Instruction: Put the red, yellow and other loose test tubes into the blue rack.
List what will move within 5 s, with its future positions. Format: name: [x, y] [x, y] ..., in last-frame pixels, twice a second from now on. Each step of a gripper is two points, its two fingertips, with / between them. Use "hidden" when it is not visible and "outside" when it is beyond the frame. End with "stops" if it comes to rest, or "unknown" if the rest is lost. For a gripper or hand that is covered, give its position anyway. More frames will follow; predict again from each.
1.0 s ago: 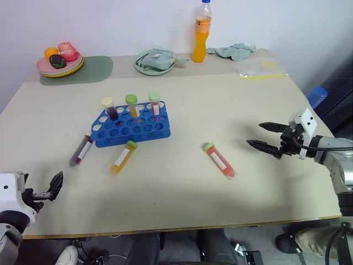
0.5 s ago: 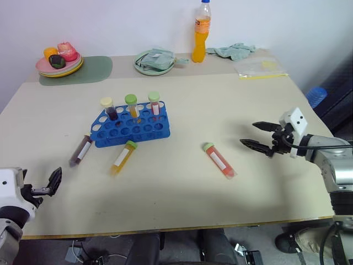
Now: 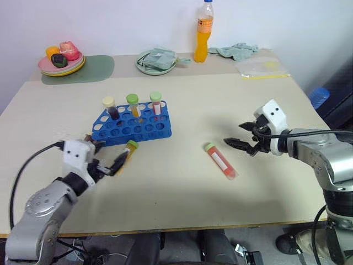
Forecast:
red test tube with pale green cap: [220, 161] [220, 161] [211, 150] [188, 130] [164, 116] [153, 113] [153, 118] [156, 121] stops
yellow test tube with green cap: [122, 158] [122, 158] [122, 158] [122, 158] [122, 158] [122, 158] [122, 158] [122, 158] [118, 159] [117, 159] [104, 146]
left gripper: [105, 142]/[128, 151] [156, 163]/[172, 185] [153, 165]/[171, 186] [134, 155]/[155, 170] [112, 144]/[134, 153] [100, 144]/[125, 150] [100, 145]/[125, 151] [104, 133]/[126, 142] [115, 155]/[124, 160] [116, 156]/[124, 160] [99, 144]/[113, 147]
right gripper: [223, 140]/[238, 126] [215, 154]/[227, 144] [203, 148]/[212, 141] [181, 129]/[190, 122] [157, 115]/[167, 109] [145, 112]/[156, 106] [143, 114]/[158, 104] [146, 115]/[165, 96] [161, 146]/[171, 120] [159, 156]/[168, 128] [162, 160]/[170, 131]

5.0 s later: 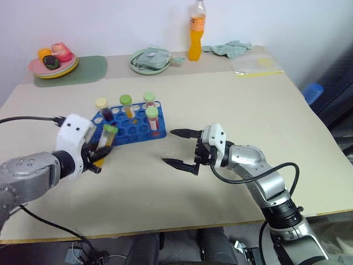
yellow test tube with green cap: [104, 146] [117, 106] [134, 114] [135, 124] stops
dark brown test tube with cream cap: hidden [81, 151] [81, 151] [81, 151] [81, 151] [79, 151] [77, 151] [79, 140] [87, 122] [100, 117] [108, 125]
left gripper: [99, 144]/[113, 147] [111, 105]/[125, 105] [129, 112]/[141, 113] [125, 113]/[147, 115] [66, 82]/[101, 83] [71, 112]/[94, 114] [77, 142]/[86, 146] [78, 137]/[86, 141] [85, 120]/[96, 122] [96, 115]/[108, 115] [102, 122]/[120, 121]
right gripper: [162, 160]/[170, 131] [158, 152]/[170, 129] [161, 151]/[173, 129] [161, 150]/[174, 129] [161, 151]/[173, 130] [164, 156]/[175, 133] [168, 160]/[177, 136] [167, 161]/[177, 137] stops

